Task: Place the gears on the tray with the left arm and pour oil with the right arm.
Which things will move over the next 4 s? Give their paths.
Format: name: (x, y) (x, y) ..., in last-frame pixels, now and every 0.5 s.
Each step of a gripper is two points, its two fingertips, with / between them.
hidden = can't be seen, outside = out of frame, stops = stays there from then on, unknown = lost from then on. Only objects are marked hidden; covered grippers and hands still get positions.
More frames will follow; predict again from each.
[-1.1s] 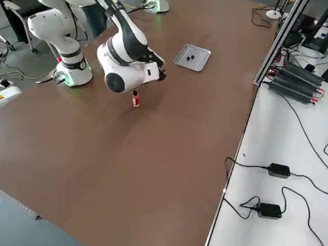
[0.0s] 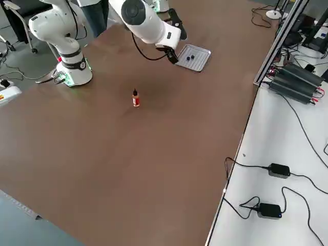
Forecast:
robot's right gripper: (175, 59)/(167, 42) (178, 53)/(172, 37) (176, 45)/(176, 30) (169, 40)/(172, 25) (160, 34)/(167, 21) (153, 35)/(164, 23) (146, 32)/(158, 21) (146, 34)/(158, 23) (145, 36)/(157, 25)

